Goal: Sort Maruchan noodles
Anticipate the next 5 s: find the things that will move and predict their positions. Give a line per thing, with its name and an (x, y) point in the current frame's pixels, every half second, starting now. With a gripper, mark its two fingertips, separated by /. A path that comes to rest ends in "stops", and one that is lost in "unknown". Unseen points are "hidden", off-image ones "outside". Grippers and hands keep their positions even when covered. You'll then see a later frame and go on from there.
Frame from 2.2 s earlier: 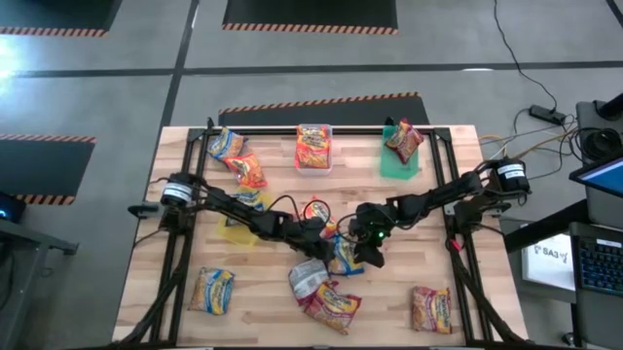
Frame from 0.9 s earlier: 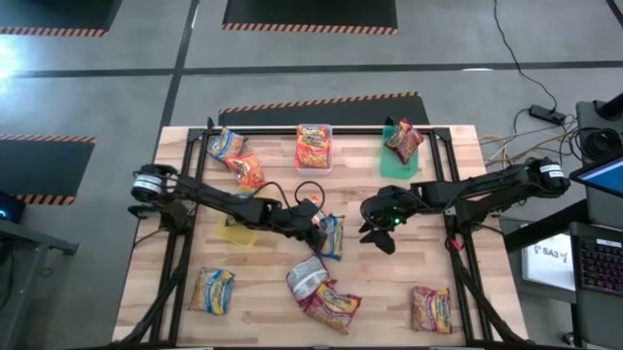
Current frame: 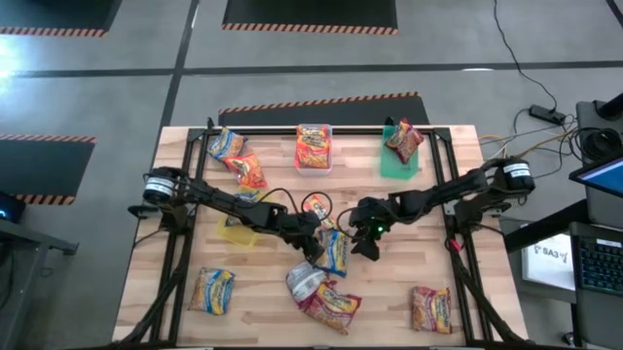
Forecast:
blue noodle packet: (331, 252) (330, 254) (332, 255) (335, 255) (337, 254) (335, 250) (320, 225) (268, 195) (253, 203) (251, 212) (249, 218)
robot's left gripper: (318, 248)/(321, 251) (314, 255)/(321, 263) (323, 259)/(330, 266) (326, 260)/(330, 263) (326, 261)/(328, 262) (327, 258)/(327, 258) (310, 235)/(310, 235) (262, 209)/(262, 209) (239, 216)/(239, 216) (232, 223)/(232, 223) (233, 216)/(236, 219)
robot's right gripper: (350, 251)/(350, 243) (343, 256)/(343, 247) (342, 256)/(341, 247) (342, 257)/(340, 248) (342, 255)/(340, 246) (348, 250)/(347, 241) (352, 235)/(352, 225) stops

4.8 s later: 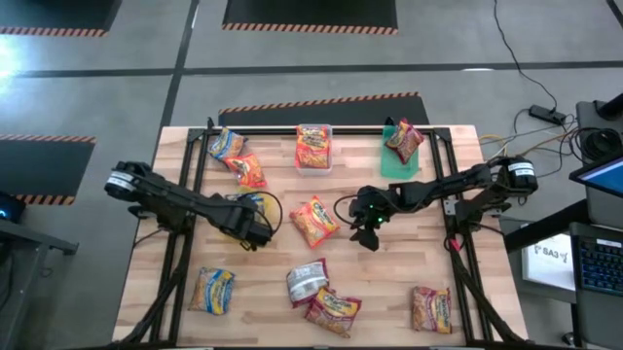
orange noodle packet: (314, 221) (314, 221) (314, 221) (314, 221) (314, 221) (314, 221) (315, 221) (319, 221) (324, 220) (327, 219) (330, 215)
robot's left gripper: (233, 220)/(233, 221) (225, 212)/(233, 220) (234, 200)/(244, 209) (274, 215)/(283, 225) (288, 228)/(296, 236) (293, 230)/(300, 239) (291, 226)/(298, 236) (302, 223)/(307, 233) (305, 224)/(311, 235) (307, 222)/(312, 233) (316, 211)/(321, 221)
robot's right gripper: (350, 239)/(350, 229) (352, 237)/(352, 228) (352, 226)/(353, 216) (347, 228)/(349, 219) (338, 227)/(341, 219) (334, 224)/(338, 216) (334, 222)/(338, 214) (331, 220)/(335, 212) (336, 217)/(340, 210) (339, 215)/(344, 208) (334, 221)/(337, 215)

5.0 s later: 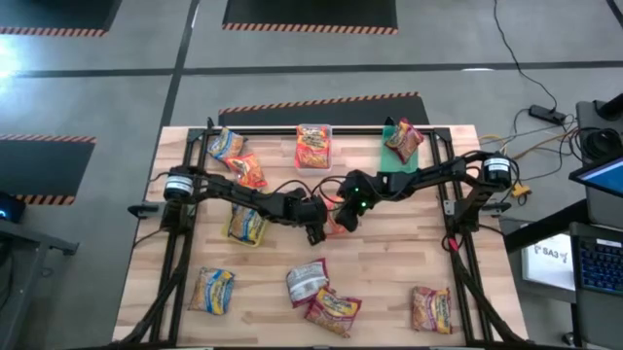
orange noodle packet: (330, 215) (331, 215) (331, 214) (332, 212) (328, 193) (321, 161) (318, 147) stops
robot's left gripper: (316, 211)/(321, 221) (322, 210)/(327, 221) (322, 210)/(327, 221) (323, 209)/(328, 220) (319, 190)/(324, 201) (314, 164)/(320, 174) (309, 144)/(317, 153) (302, 139)/(310, 148) (299, 142)/(306, 150) (293, 143)/(300, 152) (282, 139)/(290, 148)
robot's right gripper: (334, 221)/(337, 215) (333, 221)/(336, 215) (334, 220)/(335, 217) (334, 219)/(335, 217) (330, 204)/(331, 201) (324, 175)/(326, 172) (323, 152)/(325, 149) (318, 148)/(319, 145) (315, 153)/(317, 150) (318, 155)/(320, 152) (321, 156)/(323, 152)

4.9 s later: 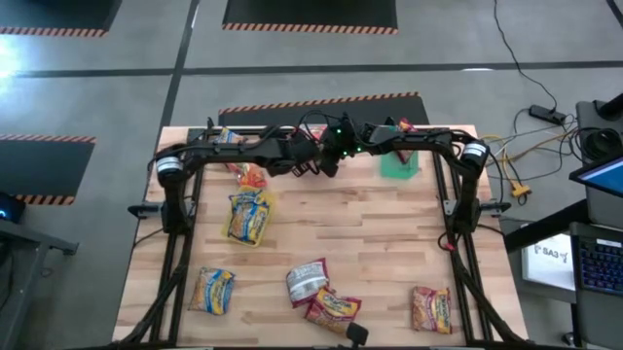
blue noodle packet: (212, 291) (212, 291) (212, 291) (212, 291) (212, 291) (213, 291) (215, 289) (218, 285) (222, 281) (232, 263) (242, 238)
robot's left gripper: (284, 139)/(291, 148) (268, 147)/(277, 155) (267, 179)/(277, 188) (259, 239)/(267, 248) (221, 280)/(231, 288) (202, 290)/(213, 297) (203, 287)/(215, 293) (213, 287)/(215, 289) (215, 284)/(216, 284) (227, 272)/(228, 272) (240, 237)/(240, 238)
robot's right gripper: (320, 154)/(321, 151) (328, 156)/(330, 152) (335, 182)/(336, 179) (346, 218)/(346, 215) (356, 227)/(358, 221) (352, 232)/(354, 225) stops

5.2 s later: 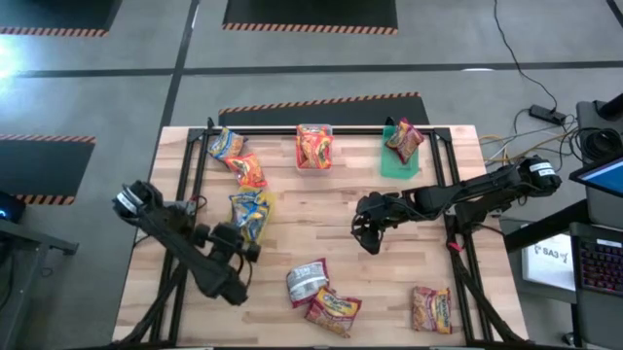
robot's left gripper: (239, 225)/(240, 225) (240, 222)/(241, 222) (243, 225)/(245, 225) (235, 223)/(244, 227) (242, 220)/(253, 226) (269, 235)/(278, 244) (274, 239)/(282, 249) stops
robot's right gripper: (352, 232)/(353, 225) (352, 232)/(353, 225) (352, 232)/(353, 225) (352, 232)/(353, 225) (352, 232)/(353, 225) (354, 243)/(356, 237) (357, 287)/(358, 281) (358, 306)/(359, 297) (349, 317)/(349, 307) (345, 316)/(345, 311) (348, 318)/(348, 318)

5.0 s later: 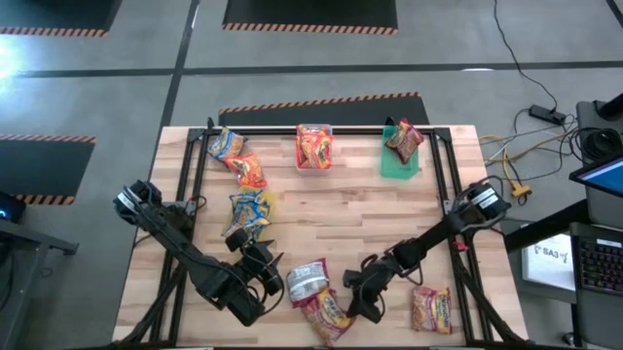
maroon and yellow noodle packet: (327, 316) (327, 305) (331, 304) (331, 307) (331, 307) (332, 309) (333, 311) (333, 311) (336, 304) (340, 279) (347, 234)
robot's left gripper: (274, 241)/(283, 251) (274, 240)/(282, 251) (275, 247)/(283, 258) (295, 290)/(299, 303) (305, 300)/(308, 312) (315, 298)/(317, 311) (320, 298)/(322, 310) (325, 296)/(327, 309) (331, 284)/(333, 297) (339, 258)/(340, 271) (349, 208)/(352, 220)
robot's right gripper: (348, 318)/(348, 318) (344, 302)/(344, 302) (347, 296)/(347, 295) (353, 302)/(353, 295) (354, 308)/(355, 300) (349, 313)/(350, 305) (342, 319)/(342, 310) (341, 320)/(340, 312) (341, 312)/(340, 304) (345, 288)/(345, 280) (352, 240)/(354, 232)

